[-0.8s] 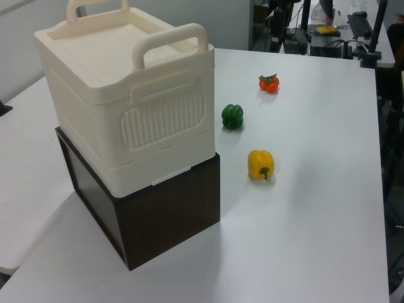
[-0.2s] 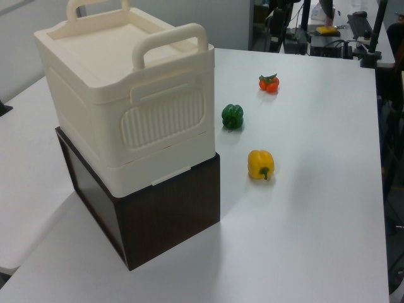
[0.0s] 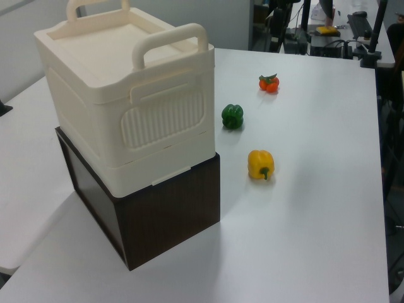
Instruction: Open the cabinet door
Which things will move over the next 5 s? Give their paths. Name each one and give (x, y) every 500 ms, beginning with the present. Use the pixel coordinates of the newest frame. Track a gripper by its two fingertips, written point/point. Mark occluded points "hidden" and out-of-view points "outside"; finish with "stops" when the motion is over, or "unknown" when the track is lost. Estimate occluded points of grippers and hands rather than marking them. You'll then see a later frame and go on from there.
cream cabinet door: hidden hidden hidden hidden hidden hidden hidden hidden (188, 72) (199, 72) (205, 62)
black robot gripper: (273, 51)/(300, 54) (260, 57)/(282, 64) (246, 64)/(262, 73) (230, 73)/(240, 81) (219, 79)/(226, 85) (212, 81)/(218, 88) (206, 84)/(211, 90) (209, 84)/(214, 89) (220, 80)/(223, 85) (236, 71)/(240, 75) (247, 58)/(250, 60)

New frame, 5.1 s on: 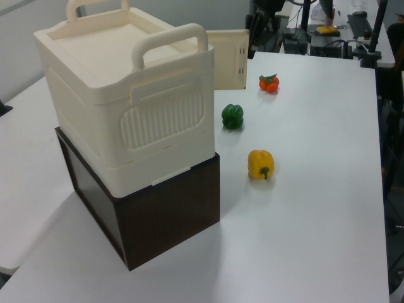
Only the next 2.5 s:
cream cabinet door: (206, 61) (203, 55) (201, 52) stops
black robot gripper: (247, 56)/(251, 58) (242, 44)/(245, 47) (247, 38)/(254, 40) (287, 32)/(297, 35) (299, 28)/(306, 31) (287, 39)/(302, 42)

